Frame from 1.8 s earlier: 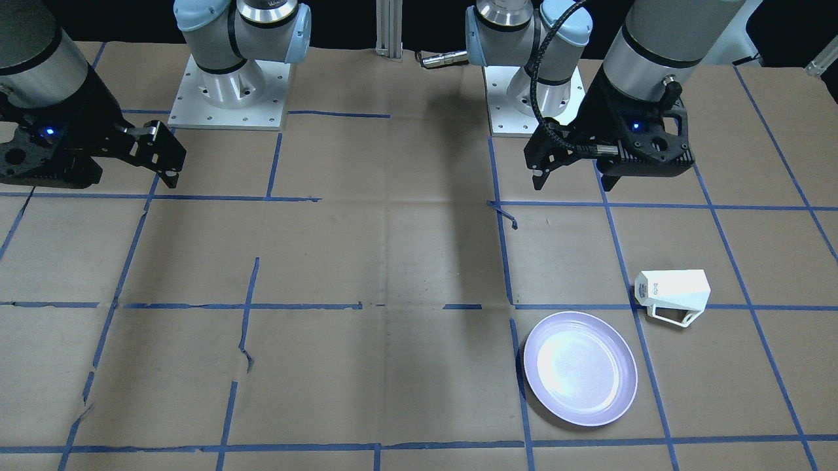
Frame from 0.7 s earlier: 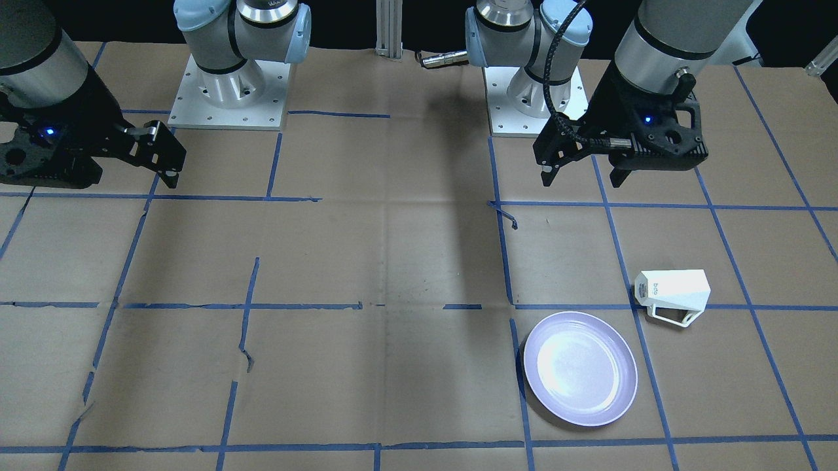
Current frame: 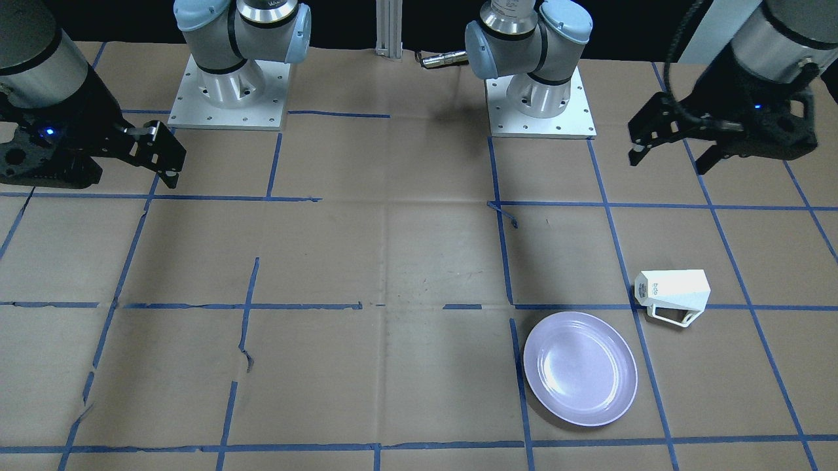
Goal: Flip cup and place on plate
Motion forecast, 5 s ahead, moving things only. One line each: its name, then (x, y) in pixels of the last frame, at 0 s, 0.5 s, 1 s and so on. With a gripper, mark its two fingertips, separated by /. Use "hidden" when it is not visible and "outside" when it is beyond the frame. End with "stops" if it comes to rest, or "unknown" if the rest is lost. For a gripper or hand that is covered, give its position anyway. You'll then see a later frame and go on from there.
white faceted cup with handle: (673, 292) (673, 292) (673, 292) (673, 292) (673, 292) (673, 292) (671, 291) (670, 291) (665, 291) (658, 291) (649, 296)
robot's left gripper: (693, 171)/(632, 164) (779, 163)/(727, 145) (776, 186)/(740, 162) (747, 228)/(724, 201) (767, 263)/(745, 237) (758, 286)/(740, 262) (714, 291)/(701, 267) (692, 290)/(684, 274) (696, 275)/(695, 273) (685, 267)/(684, 266) (645, 283)/(644, 282)

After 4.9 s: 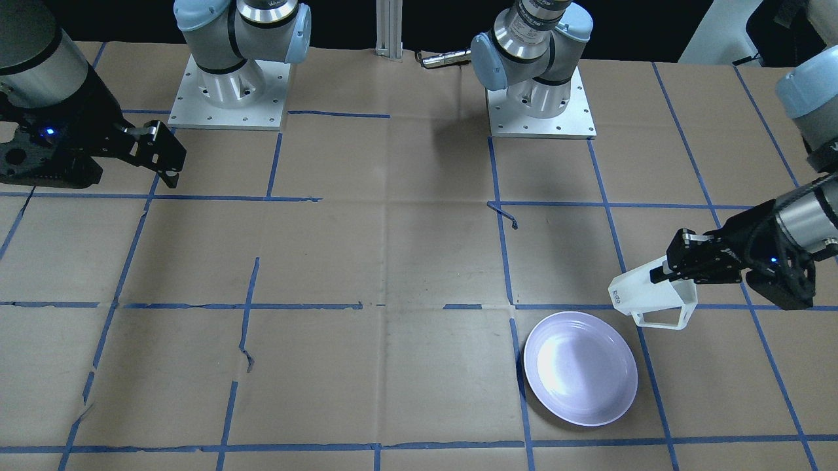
white faceted cup with handle: (652, 292) (636, 312) (620, 333) (601, 344) (585, 353) (583, 352) stops
robot's left gripper: (654, 279)/(652, 278) (624, 300)/(622, 299) (605, 317)/(602, 316) (591, 333)/(589, 332) (573, 340)/(571, 340) (576, 342)/(562, 338) (604, 337)/(553, 322) (624, 290)/(564, 279) (636, 212)/(572, 206) (637, 192)/(572, 187) (608, 185)/(545, 180)

